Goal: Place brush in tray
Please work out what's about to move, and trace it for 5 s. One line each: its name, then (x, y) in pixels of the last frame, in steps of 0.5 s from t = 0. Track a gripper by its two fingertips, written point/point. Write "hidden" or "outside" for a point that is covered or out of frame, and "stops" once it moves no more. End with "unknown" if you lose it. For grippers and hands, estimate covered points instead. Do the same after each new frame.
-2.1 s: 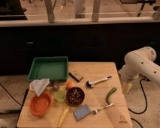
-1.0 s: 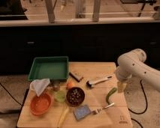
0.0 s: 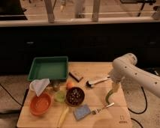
robot's right gripper: (114, 92)/(109, 76) (112, 91)/(107, 76) (110, 91)/(105, 76) (108, 90)/(103, 76) (107, 90)/(102, 77) (106, 90)/(102, 77) (106, 89)/(102, 76) (106, 89)/(102, 76) (106, 88)/(103, 77) (105, 85)/(104, 79) (106, 80)/(105, 79)

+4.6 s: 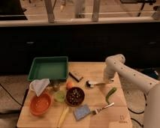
white dish brush with black bristles: (98, 83) (98, 83) (98, 82) (98, 82) (98, 82) (98, 82) (98, 82) (99, 82) (100, 81) (101, 79) (100, 76)
robot's right gripper: (106, 84)/(104, 80) (105, 80)/(105, 79) (107, 82)/(105, 75) (107, 87)/(103, 73) (107, 87)/(103, 73) (105, 88)/(101, 75) (103, 87)/(101, 80) (102, 84)/(102, 83) (104, 83)/(104, 82) (104, 81)/(104, 80) (104, 77)/(104, 76)

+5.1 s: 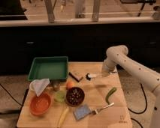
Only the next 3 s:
white dish brush with black bristles: (100, 75) (97, 74) (95, 72) (93, 71) (91, 70) (89, 69) (87, 67)
robot's right gripper: (103, 76)/(103, 75) (100, 73)/(100, 72) (100, 72)/(100, 71) (99, 70)/(99, 69) (97, 69)/(96, 68) (93, 68)/(92, 67) (90, 67)/(89, 66)

